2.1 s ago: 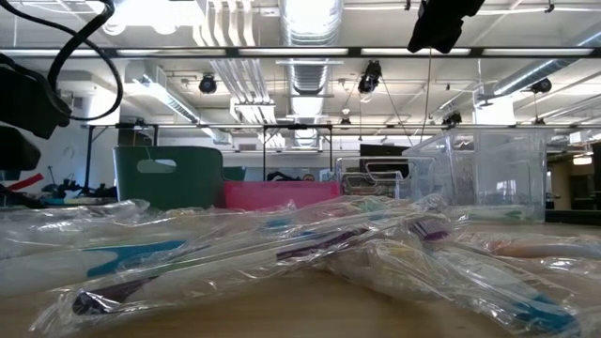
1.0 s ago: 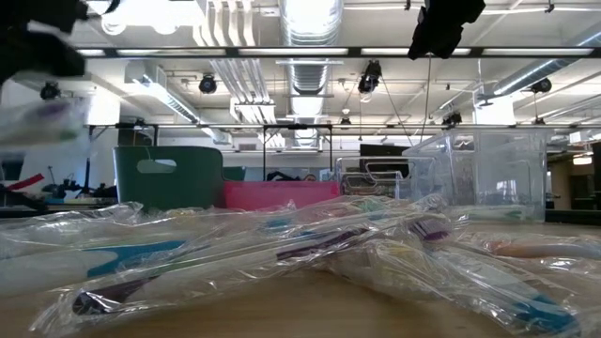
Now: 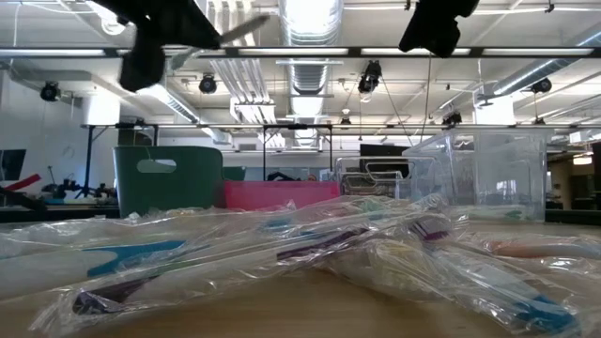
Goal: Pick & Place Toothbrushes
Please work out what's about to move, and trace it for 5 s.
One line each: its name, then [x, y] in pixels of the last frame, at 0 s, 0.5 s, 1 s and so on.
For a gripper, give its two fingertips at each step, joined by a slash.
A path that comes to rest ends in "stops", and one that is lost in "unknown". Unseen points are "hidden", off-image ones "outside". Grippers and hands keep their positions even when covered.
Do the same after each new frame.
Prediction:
wrapped green toothbrush: [216, 41] [293, 40] hidden hidden hidden hidden hidden hidden hidden [444, 85] [464, 126]
robot's left gripper: [218, 40]/[218, 43] [290, 41]/[290, 44] outside outside outside outside outside outside/[306, 21] [277, 32]/[273, 19] [233, 19]/[225, 1] [220, 21]/[212, 0]
robot's right gripper: [403, 49]/[403, 49] [394, 43]/[394, 43] [371, 10]/[371, 10] outside outside outside outside [372, 10]/[372, 12] [419, 58]/[420, 58] [453, 86]/[454, 86] [477, 127]/[478, 127]

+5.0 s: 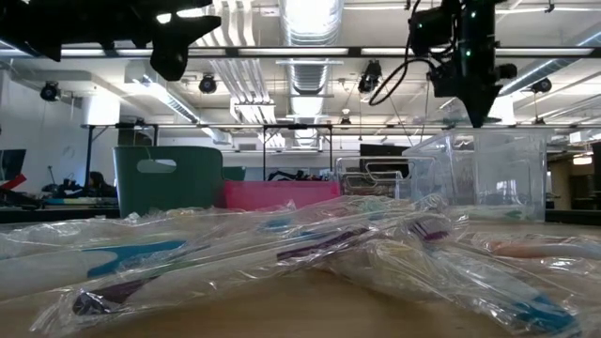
wrapped green toothbrush: [464, 126] [474, 145] [479, 154] [482, 179] [486, 203] [486, 208] stops
robot's left gripper: [220, 21]/[212, 0] [220, 21]/outside [220, 21]/outside [220, 21]/outside [220, 24]/[212, 4] [224, 39]/[217, 21] [239, 68]/[233, 56] [256, 95]/[248, 86] [253, 56]/[246, 43] [213, 23]/[205, 11] outside
robot's right gripper: [477, 127]/[478, 127] [488, 149]/[488, 148] [489, 161]/[490, 160] [482, 160]/[488, 156] [457, 140]/[465, 137] [422, 102]/[425, 102] [406, 73]/[406, 73] [413, 48]/[413, 48] [446, 30]/[446, 30] [489, 72]/[489, 72] [474, 95]/[476, 96]

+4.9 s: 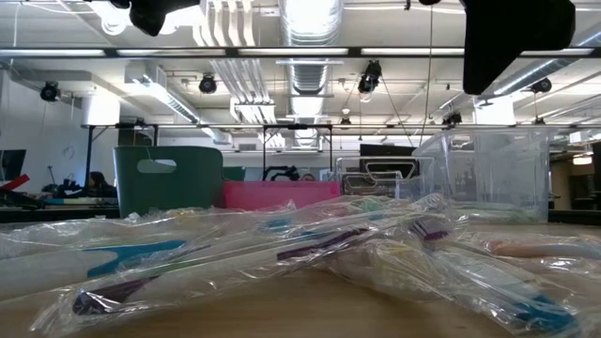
wrapped orange toothbrush: [545, 249] [545, 249] [545, 249] [540, 221] [535, 193] [477, 122] [427, 88] [400, 108] [387, 127] [374, 146] [374, 176]
robot's left gripper: outside [203, 7]/outside [206, 15]/[199, 2] stops
robot's right gripper: [473, 90]/[474, 91] [468, 130]/[480, 138] [505, 218]/[524, 221] [517, 268]/[530, 262] [595, 198]/[595, 197] [499, 80]/[499, 80] [421, 92]/[421, 92] [387, 106]/[387, 106] [368, 111]/[368, 111] [363, 144]/[364, 144] [370, 176]/[370, 176]

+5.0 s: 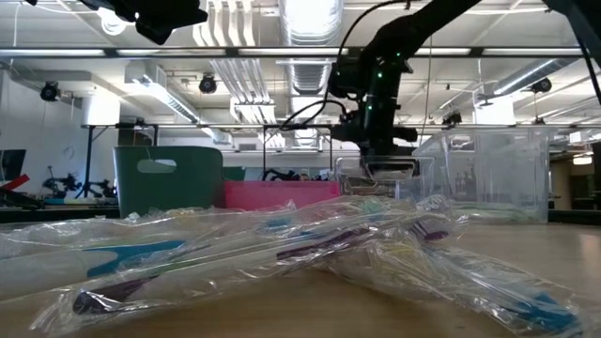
wrapped orange toothbrush: [374, 176] [376, 192] [376, 203] stops
robot's right gripper: [370, 176]/[370, 176] [372, 197]/[375, 196] [370, 181]/[379, 180] [387, 134]/[392, 133] [424, 139]/[424, 139] [428, 151]/[428, 151] [421, 152]/[421, 152] [412, 158]/[412, 158] [417, 131]/[417, 131] [421, 80]/[421, 80] [412, 28]/[412, 28]

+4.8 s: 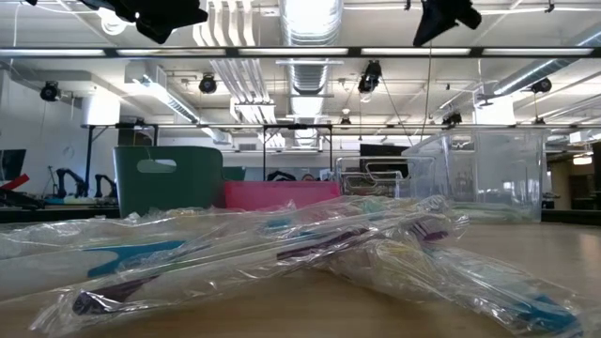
robot's left gripper: [206, 16]/[198, 5] [205, 19]/[198, 4] [202, 55]/[200, 38] [172, 72]/[172, 60] [108, 97]/[100, 97] [108, 139]/[94, 140] [117, 148]/[85, 153] [105, 189]/[73, 195] [100, 219]/[69, 227] [99, 240]/[68, 249] [107, 236]/[82, 243]
robot's right gripper: [416, 49]/[416, 49] outside outside outside outside outside outside outside outside [499, 2]/[499, 2] [510, 48]/[510, 48]

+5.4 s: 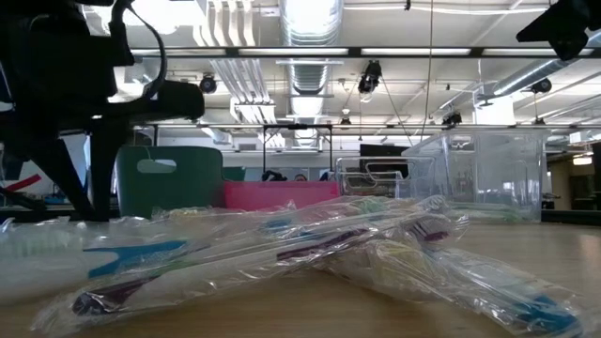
wrapped blue toothbrush: [101, 228] [164, 131] [222, 86] [271, 116] [289, 137] [292, 156] [294, 177] hidden hidden hidden hidden
robot's left gripper: [95, 228]/[93, 229] [126, 101]/[125, 101] [225, 82]/[225, 82] [271, 110]/[271, 110] [287, 132]/[287, 132] [289, 148]/[289, 148] [293, 171]/[293, 171] [291, 194]/[290, 194] [293, 194]/[288, 196] [288, 178]/[281, 181] [286, 112]/[283, 115]

